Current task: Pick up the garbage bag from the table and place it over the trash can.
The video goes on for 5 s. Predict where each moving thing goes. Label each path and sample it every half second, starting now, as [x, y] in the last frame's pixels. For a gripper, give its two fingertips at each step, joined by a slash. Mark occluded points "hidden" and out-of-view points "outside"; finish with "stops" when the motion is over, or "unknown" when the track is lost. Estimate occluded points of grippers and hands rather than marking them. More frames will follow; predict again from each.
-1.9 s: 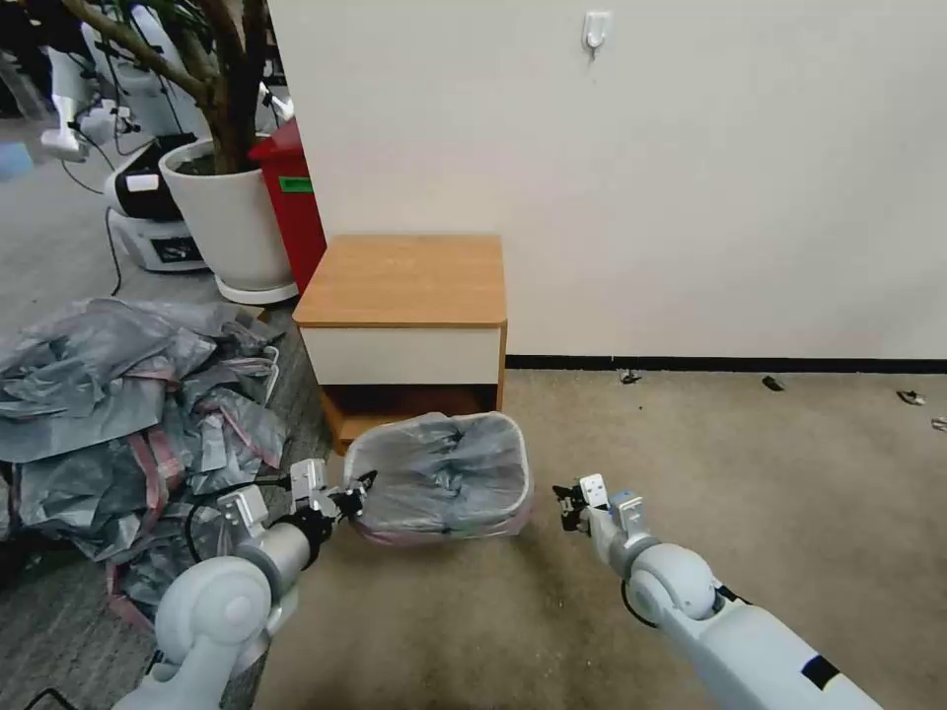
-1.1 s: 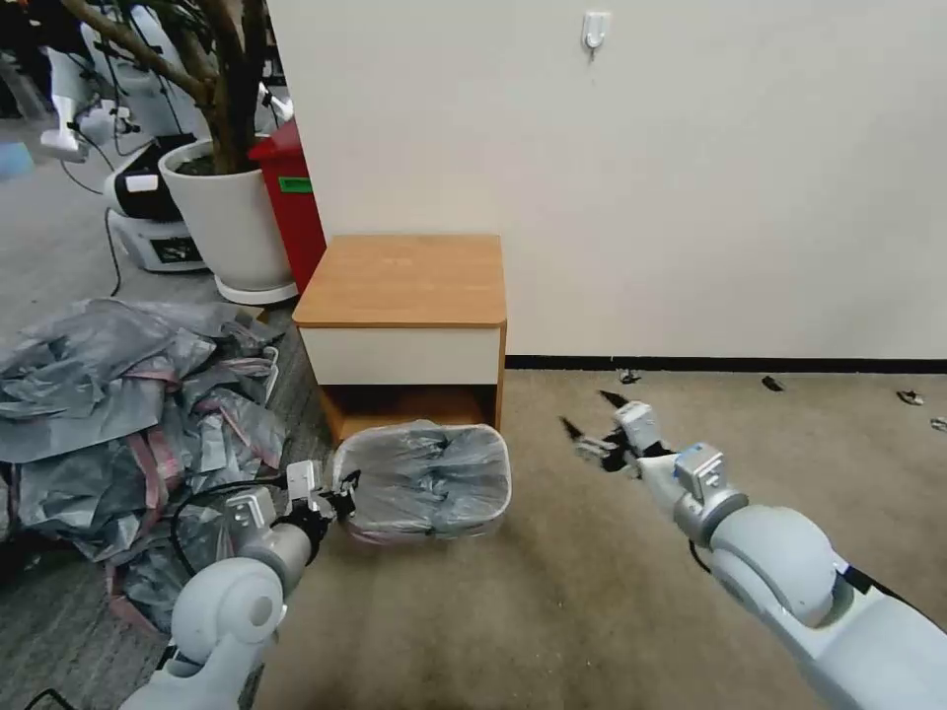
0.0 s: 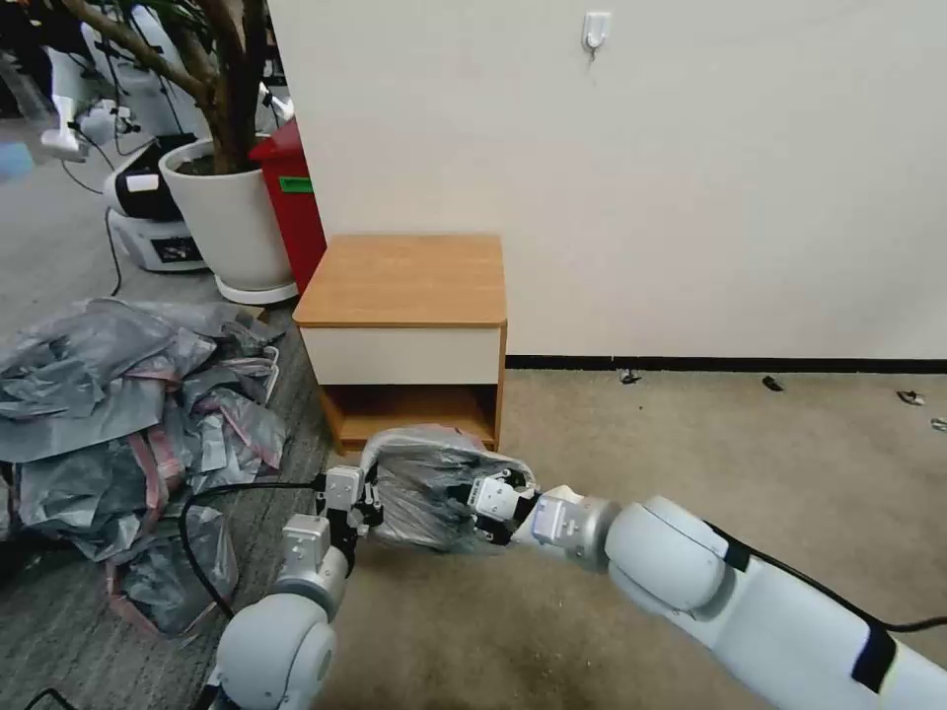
gray plastic garbage bag: [447, 490] [459, 494] [471, 497] [474, 500] [478, 504] [481, 508] [484, 511] [488, 513] [489, 515] [489, 515] [483, 510]
small white trash can: [447, 493] [459, 497] [471, 500] [474, 503] [478, 507] [481, 510] [484, 512] [488, 514] [489, 517] [489, 517] [483, 511]
robot's left gripper: [374, 463]/[375, 463] [386, 464]/[388, 464] [398, 466]/[400, 466] [402, 468]/[403, 468] [407, 473]/[408, 473] stops
robot's right gripper: [448, 490]/[448, 490] [462, 503]/[462, 504] [459, 505]/[459, 505] [454, 506]/[454, 506] [459, 506]/[459, 506] [464, 508]/[463, 508] [471, 510]/[471, 511] [477, 509]/[477, 510] [482, 513]/[482, 513] [481, 513]/[481, 513] [482, 505]/[482, 505]

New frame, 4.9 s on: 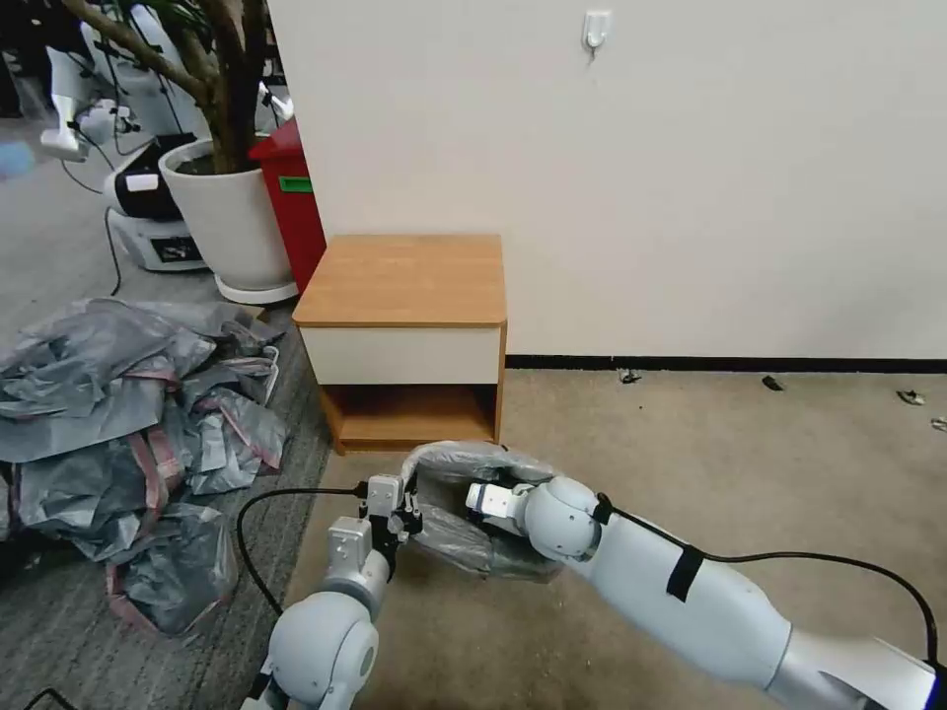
gray plastic garbage bag: [484, 510] [481, 507] [483, 507] [482, 505] [476, 501] [471, 499] [469, 508] [466, 517] stops
small white trash can: [484, 512] [481, 509] [483, 509] [482, 507] [476, 503] [471, 503] [469, 516] [466, 530] [465, 538] stops
robot's left gripper: [414, 475]/[416, 475] [410, 475]/[412, 475] [412, 477]/[413, 477] [412, 479]/[414, 479] [408, 483]/[410, 483] [405, 483]/[406, 483] [407, 512]/[408, 512] [394, 531]/[396, 531] [382, 539]/[406, 530] [363, 533]/[416, 516] [275, 446]/[344, 435]
robot's right gripper: [483, 505]/[483, 506] [473, 503]/[473, 503] [461, 508]/[461, 508] [457, 505]/[457, 505] [454, 500]/[454, 500] [477, 470]/[476, 470] [578, 338]/[560, 348] [610, 349]/[553, 372] [618, 357]/[547, 385] [616, 362]/[545, 389] [679, 371]/[604, 382]

